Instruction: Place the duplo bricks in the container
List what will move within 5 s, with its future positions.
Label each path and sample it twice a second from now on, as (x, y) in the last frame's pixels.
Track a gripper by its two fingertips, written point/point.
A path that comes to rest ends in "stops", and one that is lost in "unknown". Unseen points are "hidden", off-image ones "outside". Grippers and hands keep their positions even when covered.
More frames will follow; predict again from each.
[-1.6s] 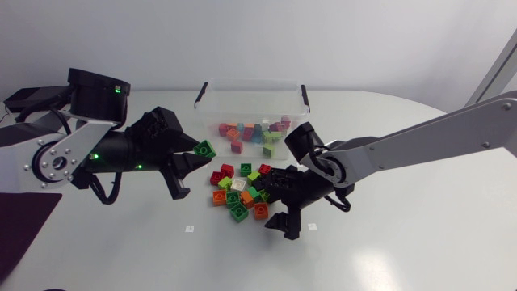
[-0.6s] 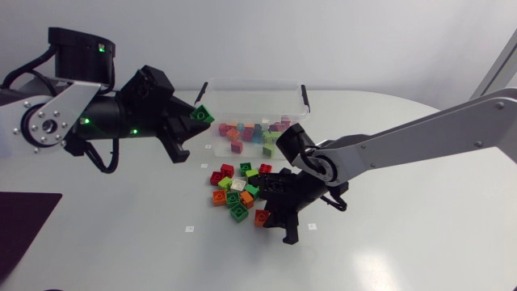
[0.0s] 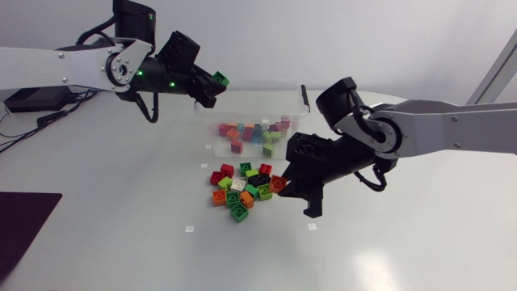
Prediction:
green duplo brick: (220, 80) (228, 113) (237, 145) stops
orange duplo brick: (278, 184) (276, 139) (275, 94) (270, 87) (263, 99) (250, 135) (247, 142) (247, 142) (247, 142) (247, 142) hidden
orange duplo brick: (219, 197) (219, 197) (219, 197) (219, 197) (219, 197) (219, 197) (219, 197) (218, 204) (201, 199) (183, 184) (172, 180)
robot's left gripper: (219, 85)/(226, 92) (219, 81)/(235, 94) (192, 84)/(210, 107) (190, 152)/(200, 181) (202, 179)/(209, 210) (213, 193)/(217, 223) (222, 196)/(224, 217) (222, 205)/(224, 216) (205, 198)/(207, 210) (187, 184)/(191, 196) (176, 180)/(180, 192)
robot's right gripper: (279, 198)/(281, 187) (280, 149)/(284, 138) (273, 107)/(279, 99) (268, 99)/(275, 92) (263, 95)/(282, 80) (279, 101)/(303, 79) (277, 176)/(295, 150) (262, 209)/(276, 178) (262, 225)/(270, 203) (255, 216)/(263, 198) (248, 212)/(256, 197)

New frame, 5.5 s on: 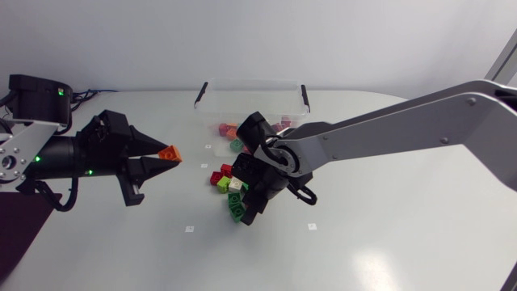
orange duplo brick: hidden (247, 142) (248, 142) (254, 143) (257, 144) stops
orange duplo brick: (170, 155) (196, 115) (216, 104) (220, 146) stops
orange duplo brick: hidden (263, 175) (270, 147) (272, 107) (270, 93) (267, 86) (261, 106) (256, 126) (254, 134) stops
green duplo brick: (238, 213) (238, 213) (238, 213) (238, 213) (238, 213) (238, 212) (239, 212) (239, 211) (240, 211) (248, 213) (252, 213)
robot's left gripper: (175, 154)/(179, 167) (201, 115)/(206, 124) (221, 94)/(228, 101) (208, 76)/(227, 97) (192, 121)/(208, 149) (216, 171)/(223, 204) (228, 214)/(229, 247) (231, 213)/(233, 244) (238, 205)/(241, 235) (244, 213)/(246, 229) (237, 212)/(238, 223)
robot's right gripper: (251, 207)/(254, 201) (267, 181)/(271, 175) (272, 154)/(277, 149) (271, 114)/(277, 109) (267, 93)/(273, 89) (267, 88)/(278, 81) (274, 83)/(298, 68) (283, 118)/(307, 101) (282, 173)/(301, 150) (279, 192)/(293, 167) (273, 206)/(282, 182)

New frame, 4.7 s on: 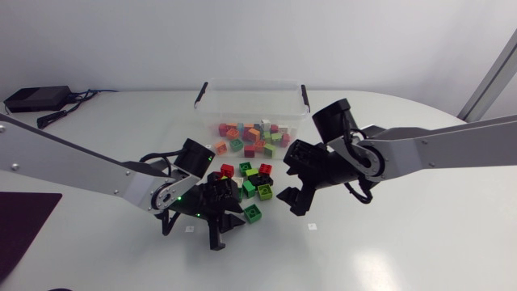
green duplo brick: (252, 213) (252, 213) (254, 211) (254, 211) (254, 214) (254, 216) (252, 218) (233, 198) (214, 152) (214, 118) (223, 101)
robot's left gripper: (242, 216)/(244, 228) (242, 217)/(244, 238) (247, 204)/(253, 230) (249, 203)/(252, 230) (252, 192)/(251, 219) (257, 210)/(252, 232) (253, 215)/(250, 226) (231, 196)/(230, 206) (210, 154)/(211, 164) (208, 110)/(212, 118) (218, 99)/(221, 107)
robot's right gripper: (277, 202)/(288, 177) (273, 206)/(283, 181) (276, 204)/(286, 178) (281, 203)/(291, 176) (290, 204)/(299, 176) (299, 201)/(308, 173) (299, 200)/(308, 173) (283, 214)/(288, 187) (269, 210)/(269, 183) (263, 212)/(261, 188) (270, 217)/(267, 197)

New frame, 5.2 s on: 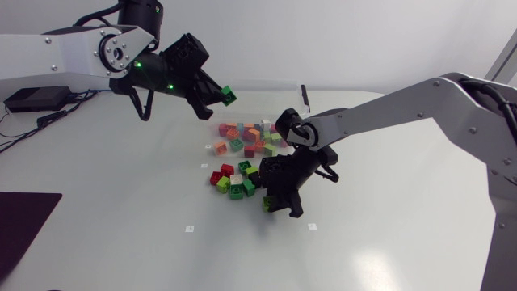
green duplo brick: (227, 95) (238, 90) (242, 138) (248, 141) stops
lime duplo brick: (269, 204) (282, 184) (288, 140) (278, 93) (273, 85) (276, 136) (279, 151) (279, 152) (279, 152) (279, 152) hidden
red duplo brick: (217, 178) (217, 178) (217, 178) (217, 178) (217, 178) (216, 177) (211, 172) (211, 174) (207, 167) (198, 147) (204, 114)
robot's left gripper: (223, 95)/(227, 101) (232, 89)/(237, 96) (221, 80)/(238, 101) (203, 106)/(215, 134) (201, 153)/(205, 182) (214, 179)/(213, 207) (211, 168)/(212, 192) (213, 169)/(214, 183) (207, 177)/(207, 184) (198, 151)/(199, 160) (204, 118)/(206, 126)
robot's right gripper: (270, 215)/(268, 203) (282, 197)/(280, 186) (283, 151)/(284, 141) (274, 104)/(279, 95) (269, 95)/(276, 88) (267, 94)/(284, 77) (285, 120)/(304, 96) (287, 144)/(305, 120) (278, 193)/(286, 163) (271, 201)/(275, 176) (269, 208)/(271, 184)

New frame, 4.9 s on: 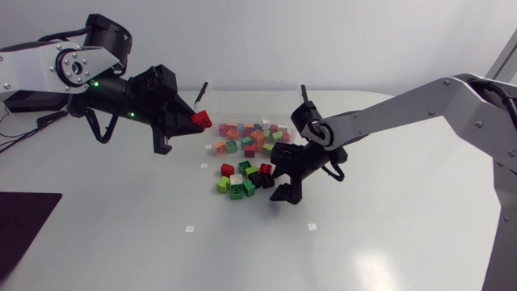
red duplo brick: (201, 120) (214, 89) (222, 88) (222, 88) (224, 89) (230, 87) (236, 86) (234, 107) (231, 128) stops
black duplo brick: (267, 180) (263, 184) (263, 184) (263, 193) (262, 197) (272, 181) (283, 166) (284, 124) (280, 91) (271, 112) (265, 139)
robot's left gripper: (202, 125)/(204, 134) (214, 95)/(216, 103) (223, 94)/(225, 101) (223, 95)/(225, 102) (224, 96)/(226, 103) (230, 81)/(232, 88) (234, 84)/(238, 91) (223, 72)/(238, 91) (192, 109)/(210, 128) (198, 156)/(213, 177) (203, 173)/(210, 198)
robot's right gripper: (271, 204)/(273, 181) (264, 197)/(266, 175) (263, 196)/(262, 175) (269, 207)/(267, 186) (265, 215)/(262, 194) (265, 217)/(264, 206) (283, 186)/(283, 175) (288, 115)/(293, 107) (277, 94)/(284, 88) (265, 91)/(281, 80) (277, 95)/(298, 80)

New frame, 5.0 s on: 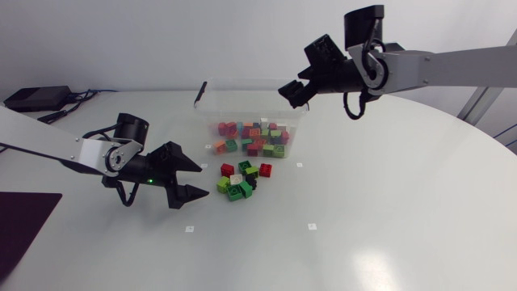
lime duplo brick: (224, 185) (224, 185) (224, 185) (222, 189) (221, 194) (212, 192) (190, 160) (179, 145) (181, 123) (182, 101) (202, 89)
red duplo brick: (265, 170) (265, 170) (265, 170) (265, 170) (265, 170) (265, 170) (265, 170) (265, 170) (265, 172) (266, 174) (277, 157)
robot's left gripper: (203, 173)/(210, 198) (214, 171)/(213, 197) (225, 181)/(220, 207) (219, 188)/(213, 213) (224, 188)/(222, 204) (214, 191)/(213, 202) (192, 158)/(193, 170) (181, 143)/(183, 155) (176, 125)/(179, 137) (177, 99)/(182, 110) (202, 87)/(207, 95)
robot's right gripper: (277, 95)/(298, 80) (292, 120)/(311, 103) (300, 129)/(319, 111) (300, 128)/(319, 110) (304, 131)/(324, 114) (291, 165)/(306, 141) (277, 193)/(288, 170) (266, 183)/(276, 161) (265, 184)/(272, 169) (264, 180)/(267, 172) (279, 167)/(283, 159)

